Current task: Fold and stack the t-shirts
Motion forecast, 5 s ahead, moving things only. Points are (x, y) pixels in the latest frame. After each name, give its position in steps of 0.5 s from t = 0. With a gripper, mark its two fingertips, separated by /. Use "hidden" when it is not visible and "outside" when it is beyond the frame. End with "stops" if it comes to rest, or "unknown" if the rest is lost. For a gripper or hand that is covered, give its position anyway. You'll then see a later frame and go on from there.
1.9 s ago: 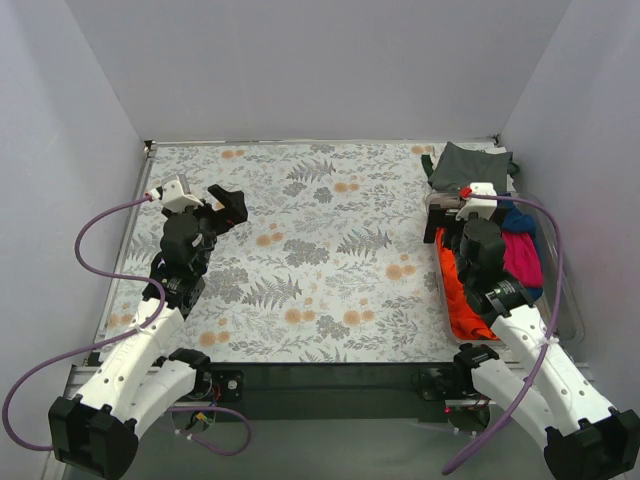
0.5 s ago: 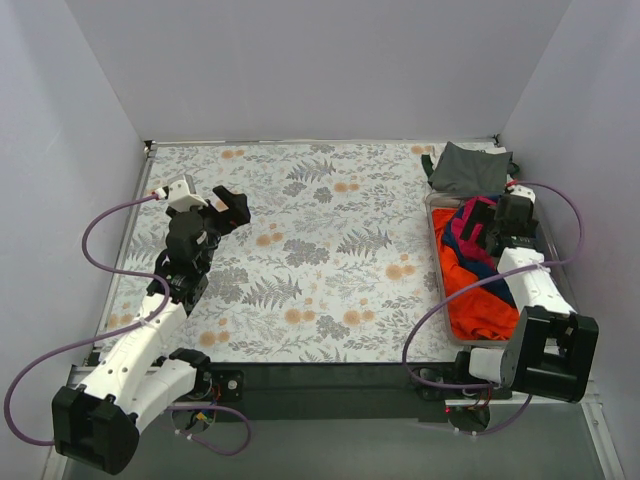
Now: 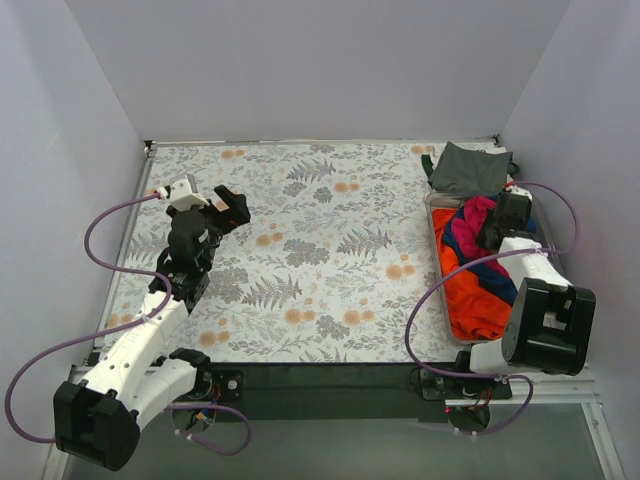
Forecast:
pink t-shirt: (496, 245) (488, 213) (428, 168) (368, 197) (308, 227) (308, 227) (310, 227) (314, 225) (327, 231) (341, 239) (356, 248)
robot's left gripper: (210, 207)/(243, 195) (210, 207)/(243, 195) (211, 206)/(243, 195) (206, 208)/(239, 195) (199, 212)/(232, 196) (198, 214)/(230, 198) (199, 214)/(231, 198) (201, 214)/(232, 198) (201, 214)/(232, 198) (227, 207)/(255, 200) (301, 239)/(327, 243)
robot's right gripper: (484, 240)/(487, 241) (510, 198)/(513, 199) (438, 120)/(441, 119) (370, 188)/(388, 183) (291, 225)/(305, 214) (280, 240)/(292, 231) (295, 238)/(308, 230) (309, 228)/(311, 227) (307, 196)/(310, 195) (378, 187)/(381, 187) (402, 214)/(404, 214)

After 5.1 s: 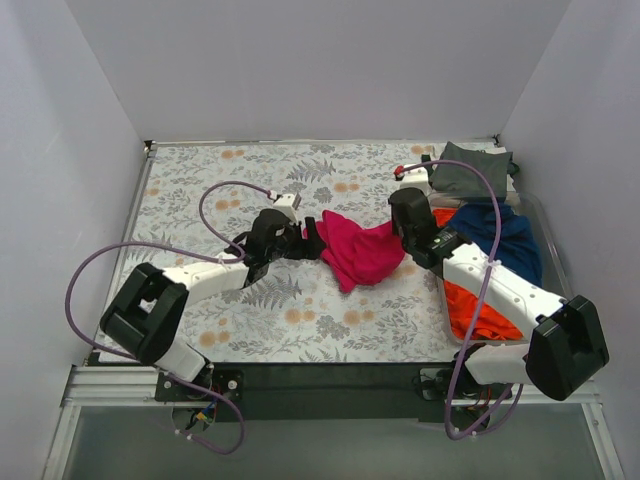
pink t-shirt: (360, 250) (360, 250) (352, 240) (335, 234) (326, 248) (322, 245) (320, 243) (320, 243) (320, 243) (320, 243) (312, 241)
robot's left gripper: (304, 243)/(326, 245) (306, 251)/(325, 250) (314, 237)/(318, 237) (262, 191)/(266, 191) (237, 202)/(241, 200) (222, 218)/(245, 209) (221, 229)/(236, 221) (224, 232)/(237, 226) (224, 234)/(234, 229) (227, 233)/(230, 232) (202, 190)/(205, 188)
robot's right gripper: (402, 213)/(405, 213) (402, 216)/(405, 216) (407, 211)/(410, 210) (434, 202)/(437, 203) (415, 213)/(418, 212) (395, 221)/(413, 220) (393, 223)/(411, 221) (393, 221)/(411, 219) (394, 223)/(412, 221) (394, 223)/(412, 221) (390, 263)/(407, 260)

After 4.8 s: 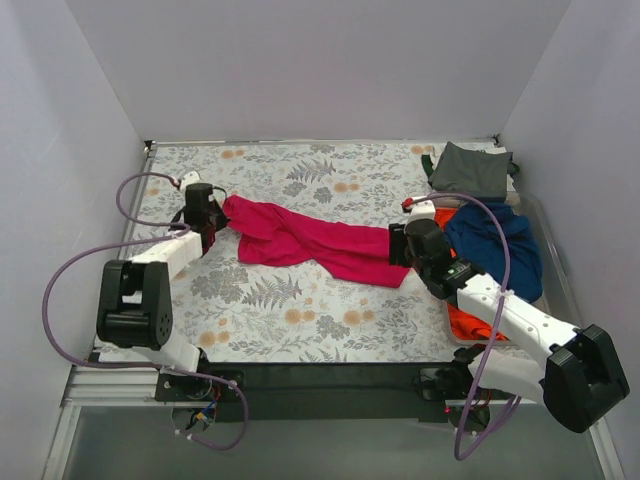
pink t-shirt: (320, 243) (299, 238) (286, 235) (286, 235) (286, 235) (286, 235) (285, 223) (287, 197) (297, 220) (295, 229) (295, 230)
robot's left gripper: (217, 217)/(220, 216) (170, 179)/(173, 176) (170, 180)/(173, 178) (169, 183)/(172, 180) (168, 185)/(171, 183) (167, 185)/(170, 183) (153, 185)/(155, 182) (115, 148)/(118, 145) (129, 147)/(131, 144) (160, 188)/(162, 185) (171, 202)/(173, 199)
robot's right gripper: (391, 246)/(409, 244) (388, 269)/(406, 266) (381, 259)/(397, 257) (386, 250)/(401, 248) (396, 238)/(410, 237) (404, 239)/(407, 238) (415, 184)/(417, 184) (460, 154)/(463, 154) (461, 159)/(465, 159) (397, 185)/(410, 183) (338, 239)/(350, 232)

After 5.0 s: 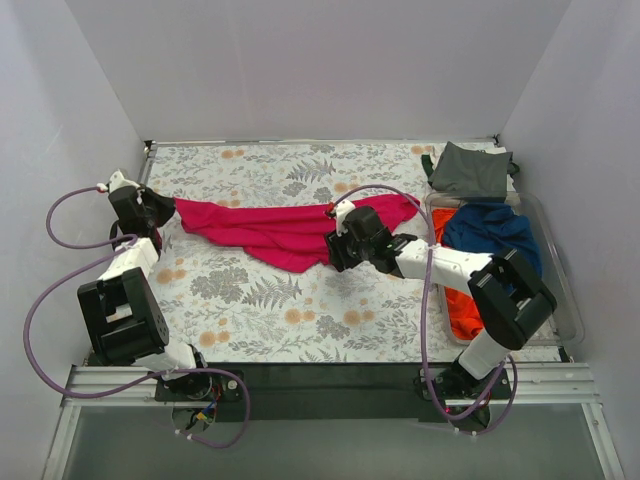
pink t-shirt: (295, 230) (295, 230) (295, 230) (292, 221) (308, 210) (336, 200) (293, 201) (284, 208) (300, 218) (315, 228) (297, 177)
robot's left gripper: (171, 201)/(173, 199) (171, 201)/(173, 199) (172, 201)/(174, 199) (180, 176)/(182, 174) (153, 85)/(155, 84) (136, 53)/(140, 55) (146, 27)/(148, 27) (142, 20)/(144, 20) (144, 39)/(147, 41) (157, 45)/(159, 44) (163, 55)/(165, 54)
robot's right gripper: (330, 260)/(341, 252) (330, 270)/(340, 262) (337, 262)/(340, 261) (371, 214)/(373, 213) (435, 131)/(439, 130) (538, 106)/(543, 104) (469, 107)/(474, 106) (507, 95)/(512, 94) (537, 126)/(542, 124) (483, 127)/(488, 125) (422, 117)/(425, 115)

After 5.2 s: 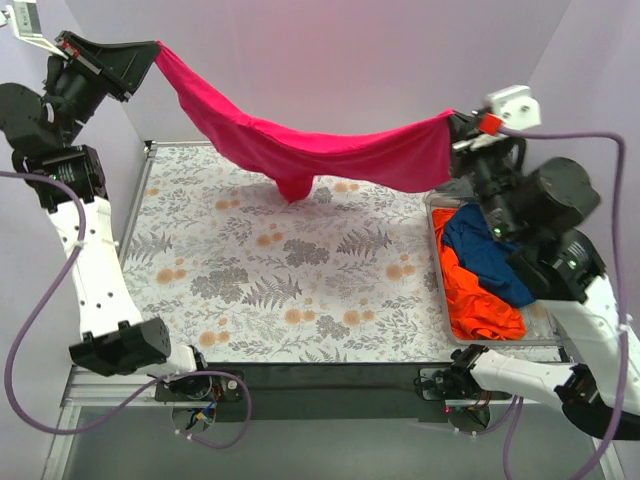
pink t-shirt: (305, 148) (352, 208) (292, 250) (294, 250) (295, 240) (294, 238) (294, 238) (293, 237) (286, 233) stops
robot's left gripper: (154, 42)/(156, 42) (150, 64)/(154, 67) (160, 66)/(163, 67) (209, 165)/(211, 162) (209, 129)/(212, 126) (210, 149)/(231, 130) (265, 198)/(290, 185) (250, 217)/(271, 200) (232, 211)/(249, 192) (229, 206)/(248, 188) (261, 204)/(284, 194)
robot's right gripper: (447, 112)/(451, 110) (526, 136)/(531, 134) (460, 145)/(464, 144) (398, 165)/(401, 165) (378, 143)/(380, 142) (375, 153)/(396, 148) (378, 227)/(397, 223) (360, 250)/(376, 245) (320, 245)/(333, 239) (351, 231)/(371, 225) (396, 249)/(409, 249)

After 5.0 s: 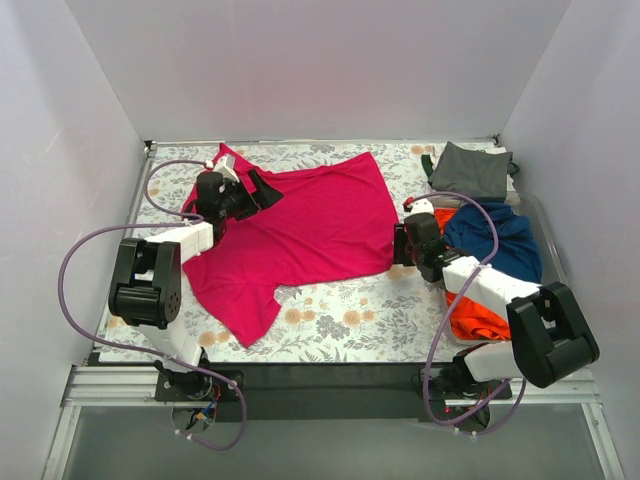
robot's left gripper: (260, 205)/(283, 194) (258, 207)/(282, 196) (258, 207)/(282, 196) (259, 208)/(282, 197) (260, 220)/(283, 208) (260, 222)/(283, 210) (259, 216)/(283, 205) (265, 232)/(289, 221) (226, 242)/(254, 224) (225, 297)/(254, 272) (229, 339)/(262, 319)
robot's right gripper: (396, 251)/(408, 250) (392, 255)/(403, 254) (394, 250)/(406, 250) (395, 251)/(403, 251) (398, 252)/(400, 252) (401, 271)/(406, 271) (401, 264)/(416, 264) (398, 270)/(412, 269) (383, 224)/(399, 223) stops

